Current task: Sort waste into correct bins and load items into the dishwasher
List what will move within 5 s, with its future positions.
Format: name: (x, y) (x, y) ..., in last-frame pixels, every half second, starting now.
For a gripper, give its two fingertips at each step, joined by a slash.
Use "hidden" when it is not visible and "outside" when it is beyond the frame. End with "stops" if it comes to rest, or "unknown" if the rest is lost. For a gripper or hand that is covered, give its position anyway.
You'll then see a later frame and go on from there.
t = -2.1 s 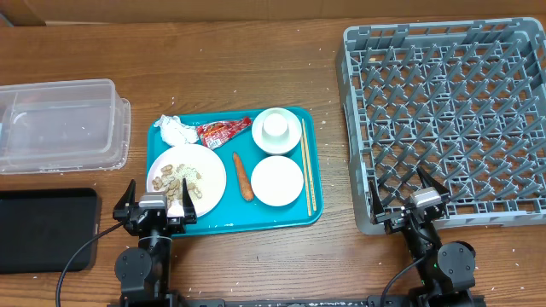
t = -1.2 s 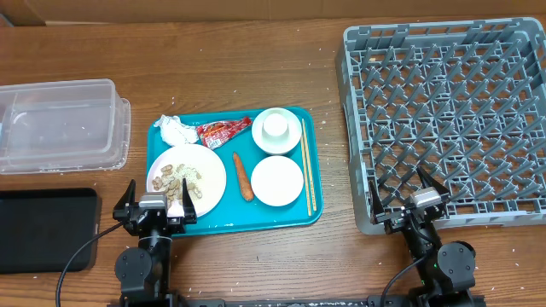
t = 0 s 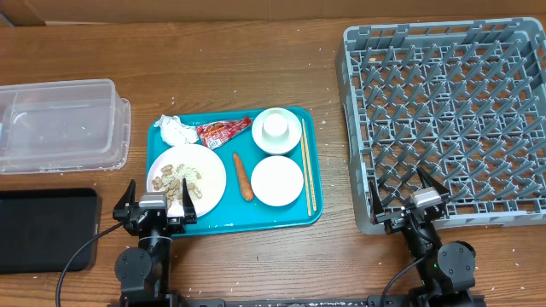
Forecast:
robot's right gripper: (371, 182)/(417, 167) (371, 182)/(417, 167) (350, 200)/(392, 168) (368, 204)/(418, 170) (362, 144)/(407, 110) (311, 130)/(335, 121) (266, 167)/(304, 160) (276, 176)/(309, 173) (284, 173)/(308, 171) (285, 176)/(308, 174) (288, 178)/(306, 177)

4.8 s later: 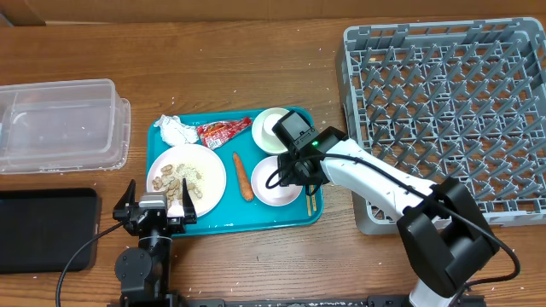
pale pink bowl: (277, 181) (277, 181) (277, 178) (293, 161) (399, 93) (487, 48) (496, 47) (488, 50) (474, 49) (467, 55) (465, 51)
robot's right gripper: (285, 176)/(308, 175) (294, 178)/(302, 177) (300, 177)/(300, 177) (316, 169)/(316, 169) (421, 94)/(421, 94) (536, 56)/(536, 56) (530, 56)/(533, 56) (517, 60)/(517, 59) (475, 67)/(491, 65) (444, 81)/(477, 82) (443, 46)/(478, 52)

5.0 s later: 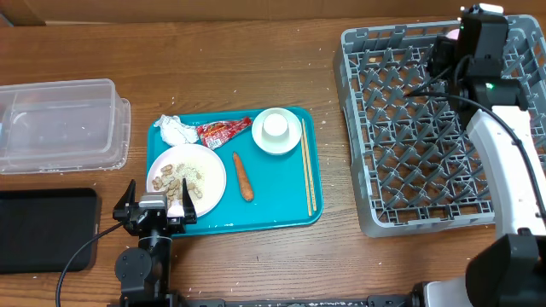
pale pink bowl: (465, 51) (469, 53) (473, 54) (466, 54) (440, 55) (413, 61) (407, 63) (409, 64) (422, 64) (431, 73) (430, 90)
robot's right gripper: (443, 46)/(478, 52) (431, 50)/(463, 51) (440, 61)/(457, 62) (453, 57)/(453, 57) (438, 41)/(438, 41) (395, 62)/(395, 62) (392, 62)/(392, 62) (394, 63)/(394, 63) (407, 64)/(407, 64) (436, 70)/(448, 79) (467, 45)/(501, 63)

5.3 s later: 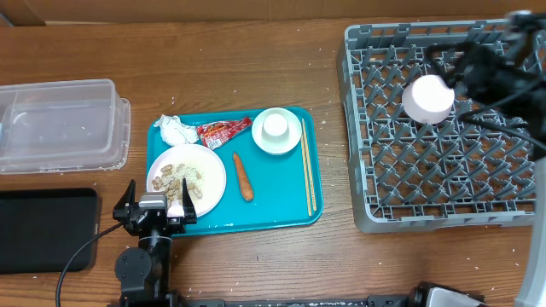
small white cup: (276, 127) (276, 127) hidden hidden hidden hidden hidden hidden (497, 111) (489, 116) (489, 115)
robot's right gripper: (421, 53)/(448, 63) (269, 106)/(309, 99) (259, 123)/(297, 115) (263, 128)/(293, 122) (261, 135)/(290, 129) (269, 134)/(291, 129) (378, 42)/(408, 49) (537, 71)/outside (509, 88)/(537, 115) (457, 71)/(483, 97) (281, 92)/(315, 87)

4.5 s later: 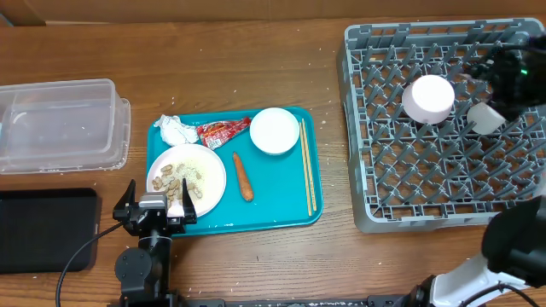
white bowl: (275, 131) (275, 131) (275, 131) hidden hidden (337, 84) (424, 94) (419, 118) (428, 129) (439, 141) (442, 158)
robot's right gripper: (457, 71)/(483, 97) (281, 92)/(315, 87) (242, 140)/(274, 126) (252, 150)/(274, 140) (264, 149)/(269, 147) (287, 93)/(287, 93) (432, 66)/(432, 66) (417, 105)/(417, 105) (437, 114)/(437, 114) (455, 117)/(459, 126) (489, 101)/(505, 120)

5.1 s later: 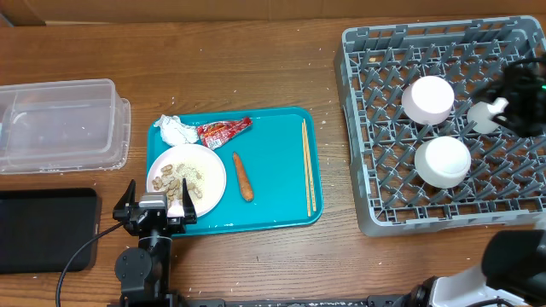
wooden chopstick: (305, 169) (305, 169) (305, 169) (305, 169) (305, 169) (305, 169) (305, 169) (305, 169) (305, 169) (298, 172) (302, 158)
robot's right gripper: (469, 95)/(488, 114) (270, 110)/(304, 100) (237, 150)/(271, 136) (240, 129)/(279, 119) (255, 132)/(295, 124) (280, 144)/(308, 140) (286, 154)/(311, 152) (285, 159)/(310, 157) (283, 161)/(306, 159) (293, 161)/(299, 161) (298, 152)/(298, 152)

